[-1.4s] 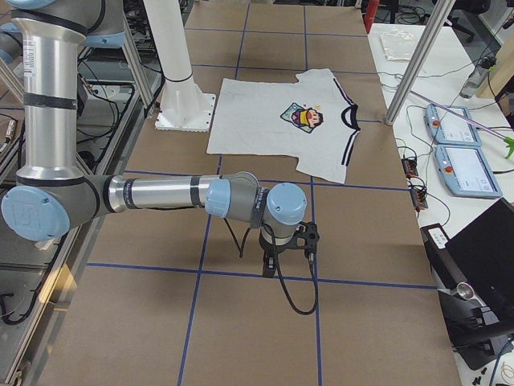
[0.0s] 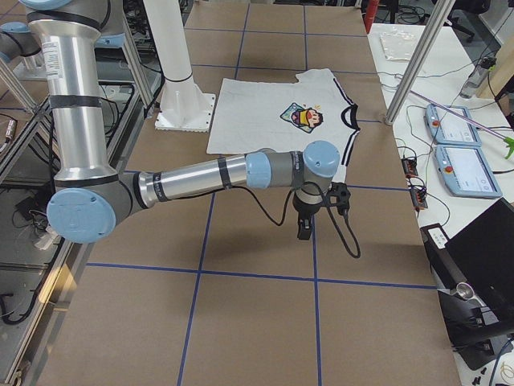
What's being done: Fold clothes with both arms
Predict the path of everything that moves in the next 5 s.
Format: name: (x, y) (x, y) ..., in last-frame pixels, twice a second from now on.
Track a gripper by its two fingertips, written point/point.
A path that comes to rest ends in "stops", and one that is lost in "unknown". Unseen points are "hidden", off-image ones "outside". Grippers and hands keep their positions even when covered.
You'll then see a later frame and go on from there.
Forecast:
robot's right gripper: (298, 212)/(299, 238) (318, 194)/(324, 216) (335, 179)/(341, 198) (338, 169)/(342, 186) (339, 173)/(342, 188) (339, 176)/(341, 188) (339, 178)/(340, 184) (342, 170)/(342, 171) (340, 150)/(340, 151) (319, 125)/(319, 125) (324, 123)/(324, 123)

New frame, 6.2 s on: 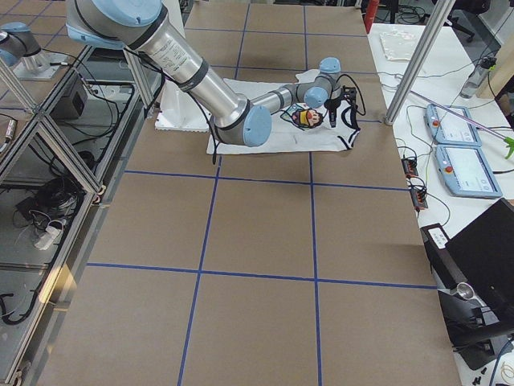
robot's left gripper: outside outside (318, 6)/(317, 12) (322, 38)/(322, 44) (322, 60)/(323, 67) (322, 64)/(322, 71) (327, 64)/(327, 71) (328, 65)/(328, 72) stops
robot's right gripper: (333, 123)/(333, 127) (336, 115)/(336, 128) (341, 107)/(340, 121) (336, 113)/(337, 127) (332, 127)/(335, 142) stops

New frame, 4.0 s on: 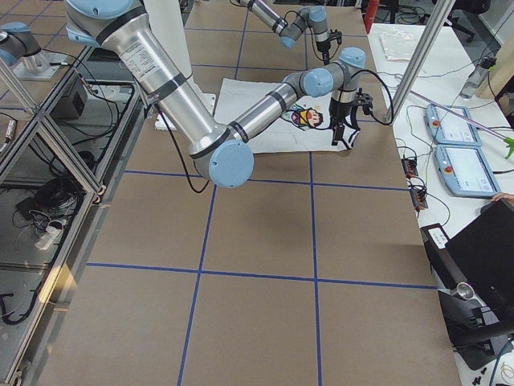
robot's left gripper: (327, 66)/(327, 72) (327, 68)/(327, 73) (326, 69)/(326, 73) (328, 71)/(328, 72) (330, 70)/(330, 70) (326, 81)/(326, 82) (326, 96)/(326, 96) (331, 100)/(331, 100) (330, 99)/(332, 102) (329, 90)/(333, 97) (314, 73)/(316, 80)
robot's right gripper: (331, 130)/(334, 145) (331, 130)/(334, 145) (331, 130)/(334, 145) (331, 130)/(334, 145) (331, 131)/(334, 146) (331, 132)/(333, 147) (330, 138)/(332, 153) (329, 141)/(331, 157) (329, 141)/(331, 157) (328, 141)/(331, 157) (306, 137)/(307, 154)

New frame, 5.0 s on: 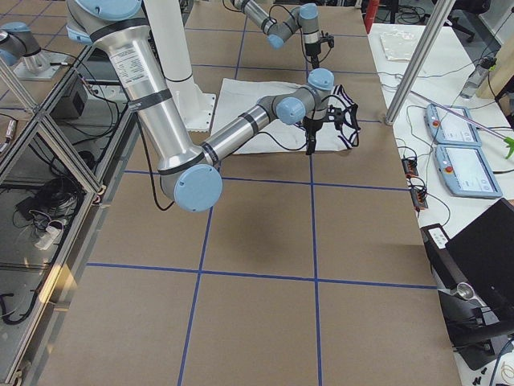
robot's left gripper: (315, 75)/(317, 81) (293, 53)/(293, 58) (267, 49)/(267, 53) (251, 60)/(253, 63) stops
robot's right gripper: (308, 138)/(309, 155) (269, 134)/(268, 150) (232, 126)/(229, 141) (218, 132)/(215, 146) (216, 138)/(212, 152) (214, 141)/(211, 153) (213, 142)/(209, 153) (213, 143)/(210, 154) (214, 144)/(211, 155) (214, 146)/(211, 155) (213, 149)/(212, 153)

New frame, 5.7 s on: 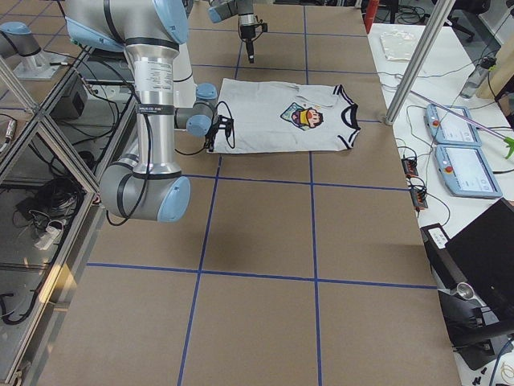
robot's left gripper: (250, 62)/(251, 64) (248, 63)/(249, 66) (226, 72)/(229, 77) (221, 76)/(223, 83) (225, 77)/(226, 84) (225, 78)/(226, 85) (225, 80)/(225, 85) (225, 81)/(226, 85) (225, 81)/(226, 85) (226, 83)/(226, 83) (224, 80)/(224, 80)
robot's right gripper: (212, 150)/(211, 151) (214, 145)/(213, 145) (216, 142)/(216, 142) (217, 140)/(217, 140) (218, 140)/(218, 141) (219, 140)/(219, 141) (219, 141)/(219, 141) (219, 141)/(219, 141) (219, 141)/(219, 142) (219, 141)/(219, 141) (218, 135)/(217, 136)

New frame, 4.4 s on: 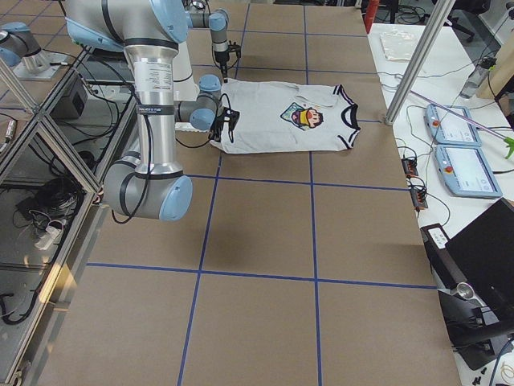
white cartoon-print T-shirt: (282, 117) (281, 115) (279, 113) (272, 112) (266, 112) (268, 113) (276, 114) (281, 113) (285, 113) stops
robot's left gripper: (226, 83)/(226, 83) (225, 81)/(225, 81) (222, 75)/(222, 75) (212, 68)/(212, 68) (200, 63)/(200, 63) (208, 60)/(208, 60) (236, 55)/(236, 55) (259, 57)/(260, 58) (275, 61)/(275, 61) (284, 60)/(284, 60) (287, 61)/(287, 61)
robot's right gripper: (219, 141)/(219, 141) (218, 137)/(218, 137) (212, 128)/(211, 129) (203, 122)/(203, 122) (193, 118)/(192, 118) (205, 118)/(205, 118) (236, 121)/(236, 122) (270, 123)/(269, 124) (284, 125)/(284, 125) (288, 130)/(288, 131) (292, 127)/(292, 128)

